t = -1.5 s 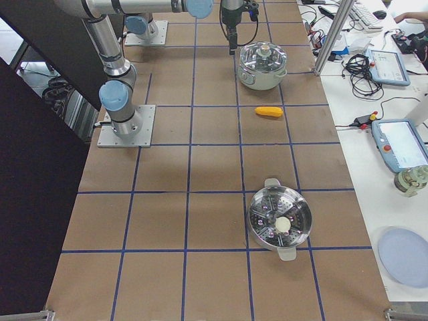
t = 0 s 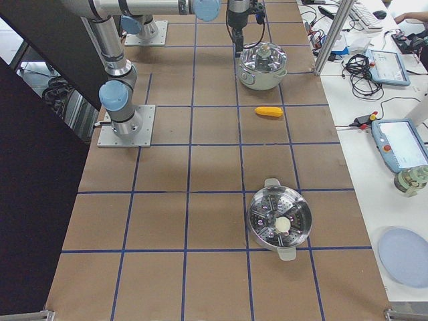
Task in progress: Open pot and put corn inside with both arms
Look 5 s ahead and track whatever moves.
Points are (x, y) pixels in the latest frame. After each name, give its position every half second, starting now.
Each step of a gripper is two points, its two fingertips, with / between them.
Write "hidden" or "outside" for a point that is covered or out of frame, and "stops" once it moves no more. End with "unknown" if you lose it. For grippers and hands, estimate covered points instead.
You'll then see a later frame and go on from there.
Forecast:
yellow corn cob: (269, 112) (269, 112) (269, 112) (269, 112) (269, 110) (273, 101) (272, 82) (267, 51) (265, 60) (264, 65) (264, 65)
glass pot lid: (263, 56) (263, 56) (263, 56) (263, 56) (263, 47) (258, 21) (254, 13) (251, 24) (251, 30) stops
right gripper: (239, 58)/(239, 51) (253, 79)/(253, 73) (262, 97)/(262, 91) (267, 113)/(267, 106) (269, 113)/(269, 108) (272, 104)/(271, 99) (271, 85)/(270, 80) (267, 54)/(265, 50) (264, 63)/(263, 59) (259, 64)/(259, 59) (252, 56)/(252, 51)
left gripper: outside (265, 40)/(265, 34) (265, 44)/(265, 38) (265, 50)/(265, 45) (264, 43)/(264, 39) (259, 16)/(259, 14) (256, 2)/(256, 0) outside outside outside outside

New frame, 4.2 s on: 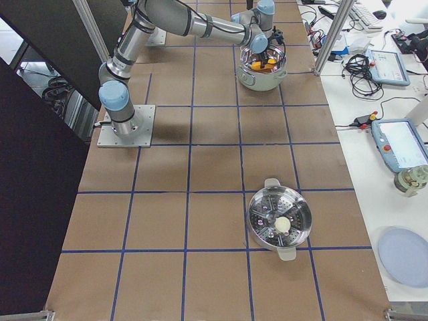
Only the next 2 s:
right gripper: (263, 68)/(262, 63) (256, 60)/(256, 55) (249, 53)/(249, 47) (240, 51)/(240, 45) (230, 51)/(230, 46)

